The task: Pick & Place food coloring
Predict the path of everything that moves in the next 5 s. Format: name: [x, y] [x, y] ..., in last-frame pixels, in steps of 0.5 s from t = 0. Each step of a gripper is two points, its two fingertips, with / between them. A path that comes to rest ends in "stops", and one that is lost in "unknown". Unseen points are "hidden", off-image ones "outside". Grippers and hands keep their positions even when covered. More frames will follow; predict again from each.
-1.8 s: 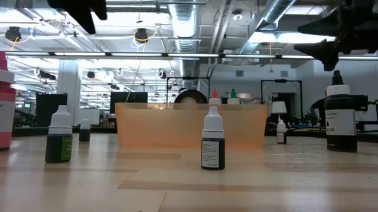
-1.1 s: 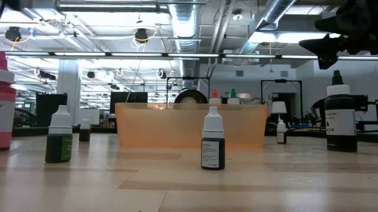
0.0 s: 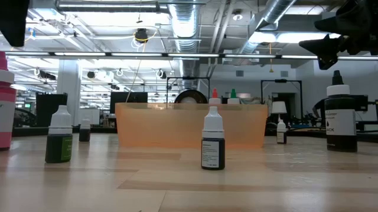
pink food coloring bottle: [2, 105] [2, 105] [1, 105] [1, 98] [46, 48] [90, 1] hidden hidden hidden hidden [190, 102]
robot's left gripper: outside/[16, 52] outside/[12, 96] outside/[14, 111] outside/[6, 110] [38, 52]/[55, 49] outside outside outside outside [189, 58]/[200, 54] [187, 99]/[198, 100]

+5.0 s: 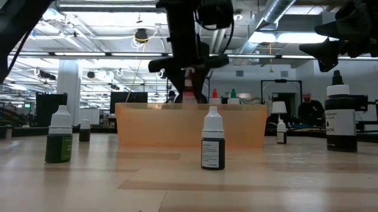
pink food coloring bottle: [190, 102] [192, 106] [197, 112] [198, 115] stops
robot's left gripper: [187, 99]/[198, 100] [190, 104]/[201, 105] [195, 116]/[207, 117] [195, 115]/[207, 116] [194, 115]/[208, 116] [193, 116]/[210, 117] [179, 85]/[195, 88] [173, 54]/[187, 55] [170, 13]/[185, 9] [164, 16]/[177, 16] [150, 60]/[163, 55]

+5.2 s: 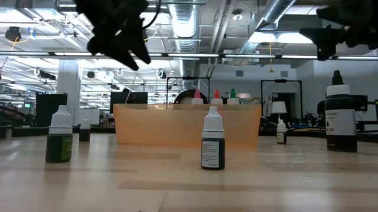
robot's left gripper: [139, 69]/[150, 63] [121, 66]/[126, 54] [107, 52]/[109, 38] [99, 55]/[98, 42] [97, 60]/[96, 47] [97, 60]/[96, 47] [96, 61]/[95, 49] stops
robot's right gripper: [315, 14]/[300, 31] [312, 9]/[298, 27] [303, 6]/[290, 23] outside/[296, 14] outside/[321, 30] [339, 60]/[321, 76] [344, 84]/[326, 95] [350, 110]/[331, 116] [342, 116]/[325, 120] [340, 116]/[323, 120] [345, 117]/[328, 120]

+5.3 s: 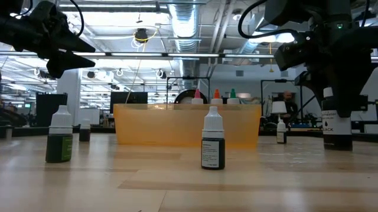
large black food coloring bottle: [336, 115] [335, 111] [272, 42] hidden hidden [177, 0] [181, 35] [185, 67] [185, 82] [186, 95] [185, 100]
robot's left gripper: [95, 63]/[95, 51] [94, 67]/[94, 55] [92, 73]/[92, 62] [89, 78]/[89, 68] [89, 78]/[89, 68] [89, 78]/[89, 68] [89, 78]/[89, 68] [89, 80]/[89, 71] stops
robot's right gripper: [342, 117]/[330, 120] [339, 113]/[329, 115] [271, 42]/[265, 50] outside outside outside [178, 44]/[180, 47] [183, 68]/[185, 70] [185, 85]/[187, 85] [181, 96]/[183, 95] [183, 104]/[184, 103]

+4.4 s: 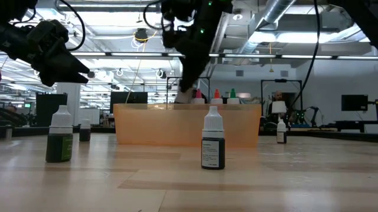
large black food coloring bottle: [186, 94] [185, 99] [185, 105] [184, 111] [184, 116] stops
robot's right gripper: [184, 91]/[185, 91] [183, 104]/[184, 103] [182, 104]/[183, 103] [184, 108]/[185, 107] [183, 111]/[184, 110] [183, 112]/[184, 110] [189, 88]/[189, 88] [221, 69]/[218, 75] [225, 41]/[223, 49] [227, 45]/[224, 50] [261, 49]/[260, 55]

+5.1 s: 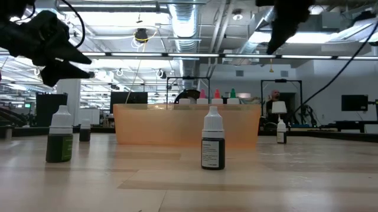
robot's left gripper: [91, 75]/[91, 62] [97, 46]/[92, 28] [97, 49]/[91, 30] [96, 50]/[91, 32] [96, 51]/[92, 31] [95, 56]/[91, 36] [94, 58]/[90, 39] stops
robot's right gripper: [270, 49]/[268, 54] [310, 46]/[307, 55] [360, 51]/[349, 64] outside outside outside outside outside outside outside outside

